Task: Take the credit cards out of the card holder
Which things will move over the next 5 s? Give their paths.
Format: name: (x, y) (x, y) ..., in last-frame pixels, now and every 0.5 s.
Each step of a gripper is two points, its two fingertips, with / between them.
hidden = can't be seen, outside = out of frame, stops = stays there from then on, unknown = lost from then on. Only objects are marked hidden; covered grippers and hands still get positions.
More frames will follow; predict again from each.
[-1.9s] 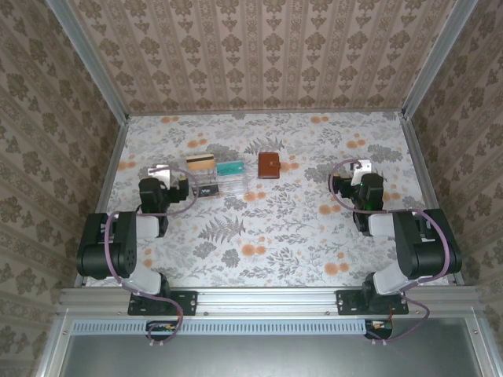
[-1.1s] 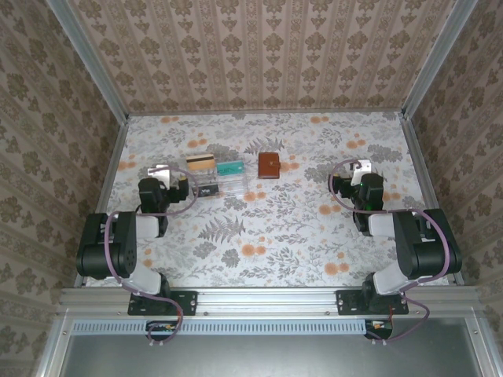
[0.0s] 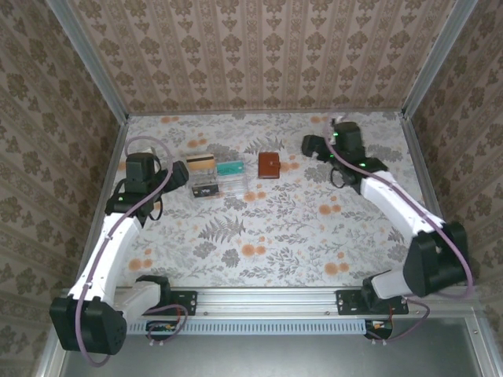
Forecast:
brown leather card holder: (269, 165) (269, 165) (269, 165) (271, 170) (274, 181) (281, 215) (281, 229) (282, 230) stops
robot's left gripper: (152, 180)/(179, 169) (158, 183)/(186, 172) (157, 185)/(185, 175) (157, 186)/(185, 175) (160, 186)/(187, 175) (185, 191)/(205, 182) (251, 213)/(251, 213) (274, 210)/(274, 209) (278, 216)/(278, 216) (276, 215)/(276, 215) (241, 195)/(262, 183)
robot's right gripper: (308, 142)/(335, 147) (270, 158)/(283, 157) (266, 165)/(277, 163) (272, 161)/(272, 161) (277, 173)/(277, 173) (284, 211)/(284, 211) (285, 227)/(285, 227) (286, 227)/(286, 227) (287, 225)/(288, 225) (304, 221)/(304, 221) (287, 213)/(287, 213)

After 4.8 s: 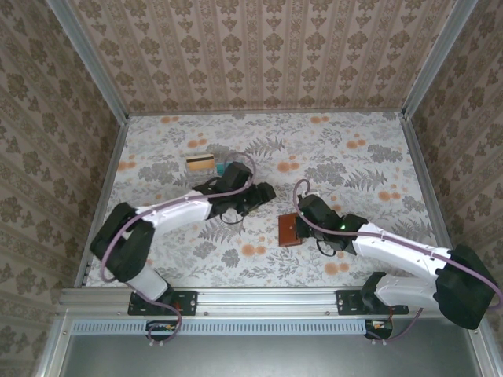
brown leather card holder: (290, 230) (279, 229) stops
robot's left gripper: (257, 206)/(272, 197) (223, 195)/(244, 183) (228, 205)/(249, 197) (249, 215)/(258, 213) (256, 225)/(264, 223) (262, 226)/(271, 224) (273, 222)/(282, 220) (275, 222)/(284, 220) (275, 222)/(284, 220) (268, 217)/(275, 215) (260, 218)/(269, 216)
robot's right gripper: (299, 220)/(299, 220) (278, 210)/(279, 210) (299, 218)/(306, 218) (304, 230)/(307, 230) (303, 230)/(305, 230) (301, 228)/(303, 228) (300, 224)/(303, 224) (300, 218)/(312, 219) (300, 231)/(304, 232) stops

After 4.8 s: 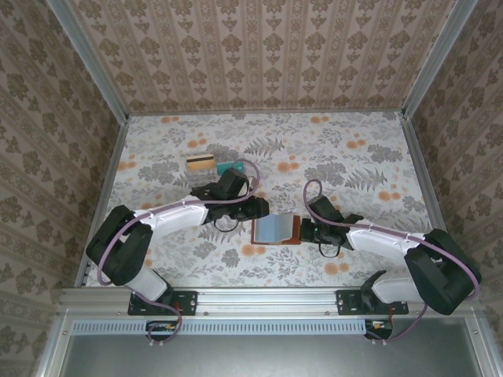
robot's left gripper: (260, 214)/(268, 212) (260, 224)/(268, 222) (257, 225)/(266, 224) (262, 227)/(272, 225) (271, 224)/(281, 222) (259, 221)/(270, 220) (257, 227)/(268, 225) (261, 226)/(275, 224) (262, 224)/(283, 221) (257, 224)/(277, 221) (257, 225)/(261, 224)
robot's right gripper: (302, 232)/(303, 232) (302, 232)/(302, 232) (302, 232)/(302, 232) (302, 232)/(302, 232) (302, 232)/(302, 232) (302, 232)/(302, 232) (302, 232)/(302, 232) (302, 232)/(302, 232) (302, 232)/(302, 232) (300, 222)/(308, 223) (283, 219)/(287, 220)

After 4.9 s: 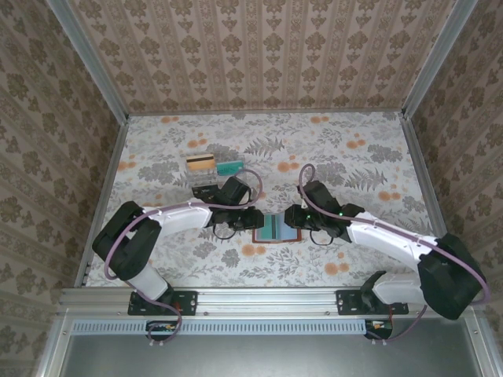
robot's right gripper: (286, 217)/(290, 218) (278, 225)/(282, 226) (278, 226)/(282, 227) (278, 227)/(280, 228) (287, 225)/(287, 226) (283, 227)/(287, 228) (284, 224)/(288, 226) (284, 225)/(289, 227) (282, 226)/(287, 228) stops

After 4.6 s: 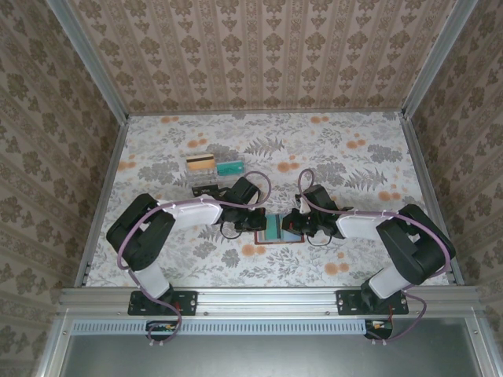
teal credit card: (274, 227) (276, 226) (278, 225) (283, 223) (292, 209) (285, 185) (277, 172) (274, 172) (268, 173) (240, 167) hidden
robot's left gripper: (264, 228)/(264, 228) (264, 228)/(264, 228) (264, 228)/(264, 228) (264, 228)/(265, 228) (258, 221)/(266, 219) (261, 181)/(268, 175) (267, 172)/(270, 168) (267, 169)/(268, 167) (264, 171)/(265, 171) (235, 161)/(235, 161) (233, 166)/(233, 166)
robot's right gripper: (281, 227)/(281, 227) (287, 226)/(287, 226) (284, 226)/(288, 229) (288, 224)/(288, 224) (298, 216)/(298, 216) (288, 183)/(288, 183) (281, 175)/(281, 175) (279, 173)/(279, 173) (274, 173)/(285, 181) (284, 176)/(300, 182) (294, 174)/(314, 175)

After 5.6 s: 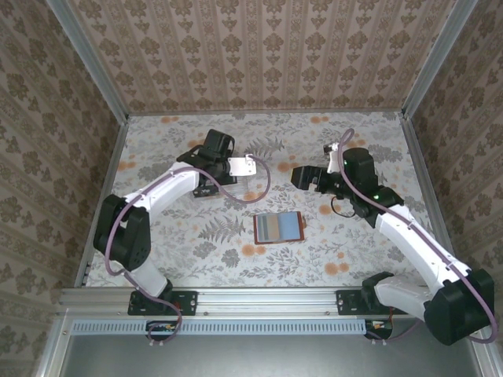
robot's left gripper: (234, 169)/(234, 169) (234, 169)/(234, 169) (233, 165)/(233, 168) (232, 161)/(233, 165) (221, 136)/(237, 161) (212, 160)/(235, 166) (242, 207)/(255, 204) (257, 222)/(267, 220) (260, 226)/(269, 223) (265, 225)/(278, 221) (266, 225)/(282, 220)
robot's right gripper: (292, 173)/(313, 175) (290, 174)/(311, 176) (289, 173)/(309, 176) (288, 173)/(308, 177) (286, 177)/(306, 180) (284, 207)/(298, 205) (295, 231)/(305, 230) (291, 234)/(298, 234) (291, 234)/(298, 234) (291, 234)/(298, 234) (294, 228)/(306, 228)

